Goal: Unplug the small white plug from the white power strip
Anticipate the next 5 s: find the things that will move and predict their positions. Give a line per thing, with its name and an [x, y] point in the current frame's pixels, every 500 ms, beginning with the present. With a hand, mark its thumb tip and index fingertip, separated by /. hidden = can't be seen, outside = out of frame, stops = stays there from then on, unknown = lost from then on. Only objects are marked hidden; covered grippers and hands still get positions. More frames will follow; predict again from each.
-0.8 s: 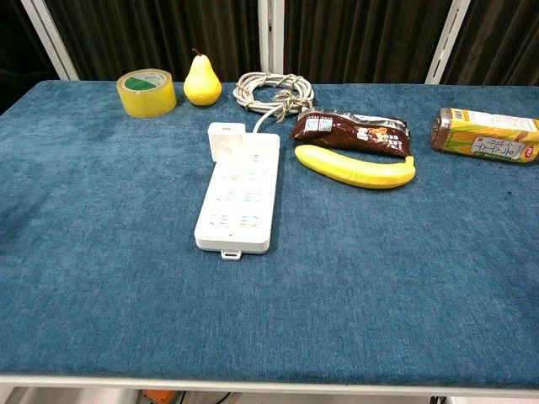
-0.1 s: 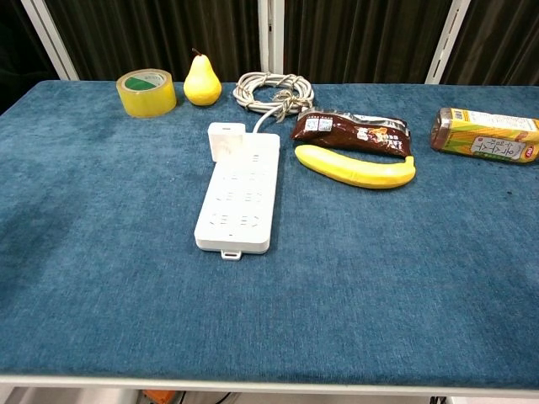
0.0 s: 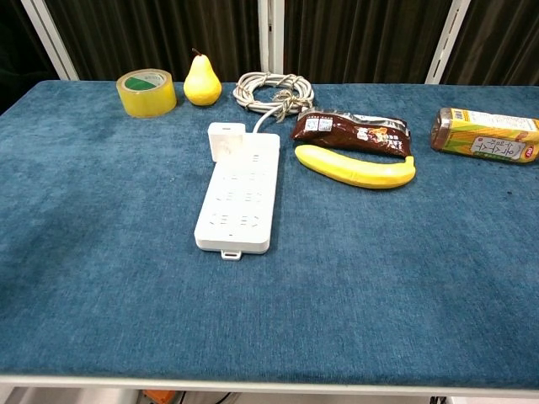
small white plug: [227, 142] [227, 142] [227, 142] [227, 142] [227, 142] [228, 142] [228, 142] [230, 140] [233, 138] [223, 132] [208, 112]
left hand: outside [174, 247]/[246, 183] [187, 260]/[256, 199] [188, 269]/[250, 210] [191, 271]/[250, 213] [195, 272]/[251, 213] [197, 270]/[252, 211] [200, 270]/[254, 210] [201, 271]/[255, 210] [204, 271]/[257, 211] [205, 268]/[252, 210]
right hand: outside [345, 102]/[289, 25] [284, 133]/[233, 72] [250, 156]/[205, 104] [237, 161]/[206, 130] [229, 160]/[210, 147] [227, 158]/[211, 148] [228, 155]/[212, 146] [229, 152]/[213, 142] [220, 146]/[207, 137] [203, 125]/[189, 115]

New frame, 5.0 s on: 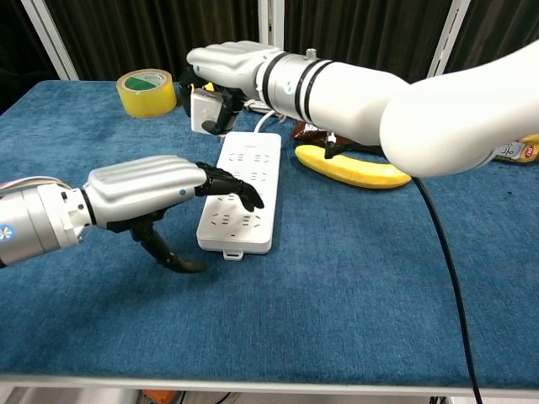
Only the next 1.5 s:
small white plug: [208, 112] [205, 133] [205, 137] [207, 138]
left hand: [205, 268]/[252, 210] [198, 259]/[245, 198] [166, 229]/[209, 167] outside
right hand: [203, 125]/[189, 115] [172, 129]/[142, 83] [251, 81]/[219, 15] outside

